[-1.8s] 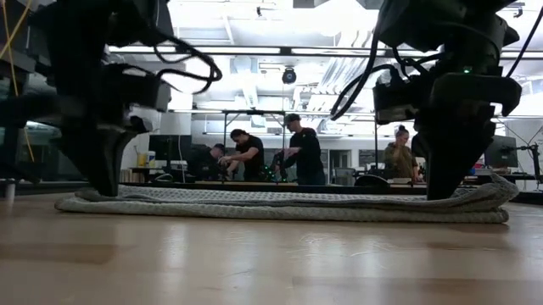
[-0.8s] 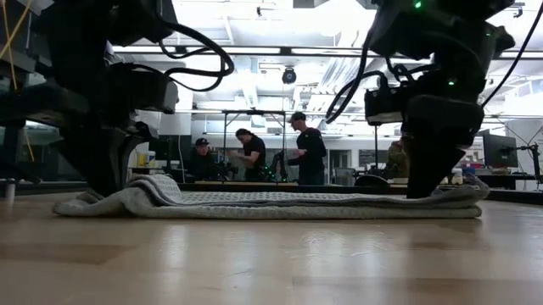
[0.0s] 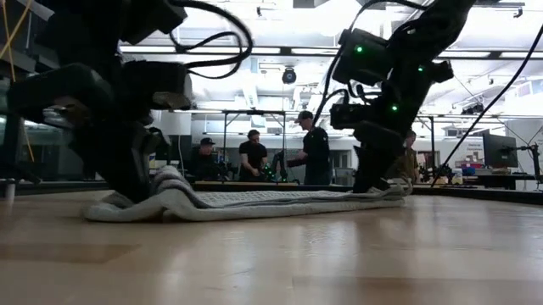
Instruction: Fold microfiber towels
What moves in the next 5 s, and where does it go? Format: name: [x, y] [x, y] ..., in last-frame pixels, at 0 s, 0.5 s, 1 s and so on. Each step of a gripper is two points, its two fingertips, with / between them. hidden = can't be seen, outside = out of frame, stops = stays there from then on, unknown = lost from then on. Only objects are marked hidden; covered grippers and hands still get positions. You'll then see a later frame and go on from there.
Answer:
grey microfiber towel: [234, 203] [248, 205] [249, 205] [249, 205] [249, 204] [255, 204] [274, 206] [270, 215] [261, 220] [267, 225] [297, 227]
robot's left gripper: [133, 192]/[133, 192] [171, 200]/[171, 200] [167, 200]/[167, 200] [166, 201]/[166, 201] [167, 200]/[167, 200] [181, 192]/[181, 192] [220, 198]/[220, 198] [274, 114]/[274, 114] [256, 127]/[256, 127] [251, 185]/[251, 185] [319, 154]/[319, 154]
robot's right gripper: [357, 196]/[357, 196] [344, 191]/[344, 191] [364, 164]/[364, 164] [380, 188]/[380, 188] [360, 205]/[360, 205] [339, 198]/[339, 198] [323, 189]/[323, 189] [319, 186]/[319, 186] stops

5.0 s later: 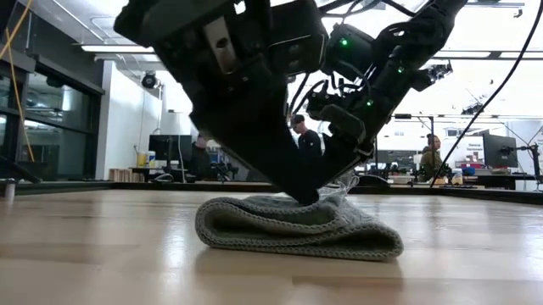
robot's left gripper: [319, 154]/[319, 154] [323, 113]/[323, 113] [314, 112]/[314, 112] [295, 126]/[295, 126] [261, 82]/[261, 82] [240, 127]/[240, 127] [244, 133]/[244, 133] [241, 132]/[241, 132] [238, 145]/[237, 141] [241, 159]/[239, 151] [244, 157]/[242, 149]
robot's right gripper: [317, 184]/[317, 184] [329, 192]/[329, 192] [313, 212]/[313, 212] [281, 177]/[281, 177] [297, 142]/[297, 142] [315, 146]/[315, 146] [316, 146]/[316, 146] [313, 159]/[313, 159] [315, 158]/[317, 162] [312, 170]/[318, 178] [304, 177]/[312, 187]

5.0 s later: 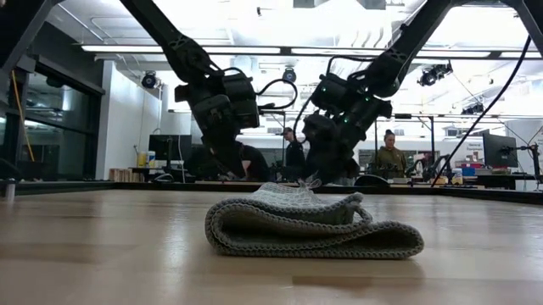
robot's left gripper: [244, 157]/[242, 149] [243, 158]/[241, 149] [247, 156]/[245, 148] [253, 161]/[253, 151] [253, 169]/[259, 161] [258, 171]/[267, 156] [256, 173]/[269, 157] [253, 174]/[268, 156] [259, 171]/[274, 149] [248, 181]/[266, 161] [261, 183]/[277, 162]
robot's right gripper: [304, 177]/[312, 187] [298, 185]/[306, 196] stops

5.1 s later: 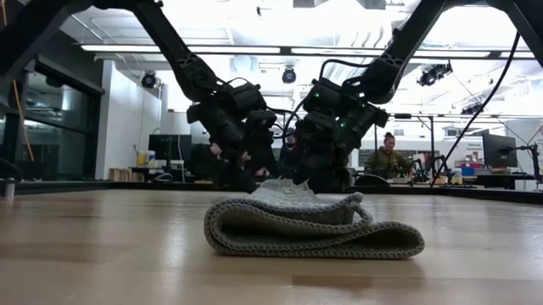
robot's left gripper: [260, 183]/[276, 162] [257, 184]/[275, 163] [254, 183]/[272, 165] [256, 184]/[275, 169] [258, 182]/[275, 166] [259, 181]/[271, 170] [259, 179]/[264, 175] [263, 177]/[263, 176] [262, 160]/[263, 159] [253, 148]/[253, 148] [249, 155]/[249, 155]
robot's right gripper: [296, 182]/[302, 195] [295, 184]/[302, 196] [294, 184]/[303, 196] [293, 182]/[303, 195] [294, 182]/[303, 195] [296, 184]/[301, 192] [298, 188]/[298, 188] [298, 188]/[298, 188] [300, 174]/[300, 175] [303, 174]/[303, 174] [311, 185]/[311, 185]

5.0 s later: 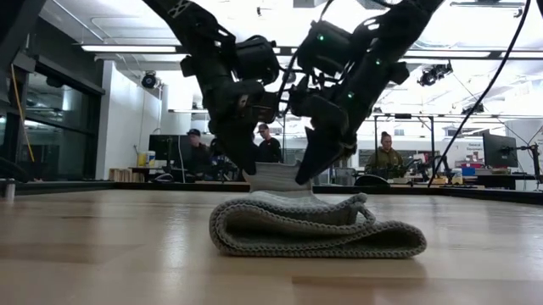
grey microfiber towel: [305, 219] [304, 215] [304, 213] [303, 210] [304, 203] [306, 195] [308, 197] [306, 198] [308, 181] [310, 187] [306, 202]
robot's left gripper: [249, 155]/[249, 155] [253, 147]/[253, 147] [253, 144]/[253, 144] [246, 134]/[246, 134] [247, 110]/[247, 109] [231, 95]/[231, 95] [228, 89]/[228, 89] [200, 74]/[200, 74] [190, 39]/[190, 39] [192, 48]/[191, 48] [174, 117]/[174, 117]
robot's right gripper: [311, 185]/[311, 185] [319, 162]/[319, 162] [325, 159]/[325, 159] [332, 153]/[332, 153] [350, 139]/[350, 139] [356, 129]/[355, 130] [376, 109]/[376, 109] [382, 114]/[382, 114] [410, 82]/[410, 82] [419, 81]/[419, 81] [440, 153]/[439, 154]

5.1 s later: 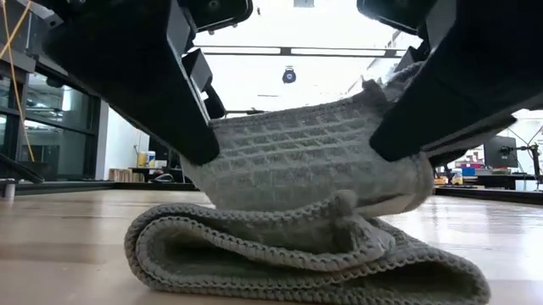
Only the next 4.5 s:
grey microfiber towel: [305, 205] [259, 219] [272, 193] [279, 177] [283, 179] [286, 182] [287, 181] [288, 180] stops
robot's left gripper: [171, 122]/[171, 122] [120, 148]/[112, 142] [146, 67]/[135, 55] [165, 42]/[153, 29] [174, 54]/[163, 43] [180, 55]/[170, 43] [172, 61]/[161, 50] [176, 52]/[164, 40] [187, 50]/[177, 39] [189, 51]/[178, 40]
robot's right gripper: [443, 158]/[442, 159] [540, 180]/[524, 187] [514, 77]/[497, 90] [465, 5]/[464, 6] outside outside outside/[506, 66] [365, 51]/[363, 55] [343, 99]/[343, 99] [337, 99]/[337, 99]

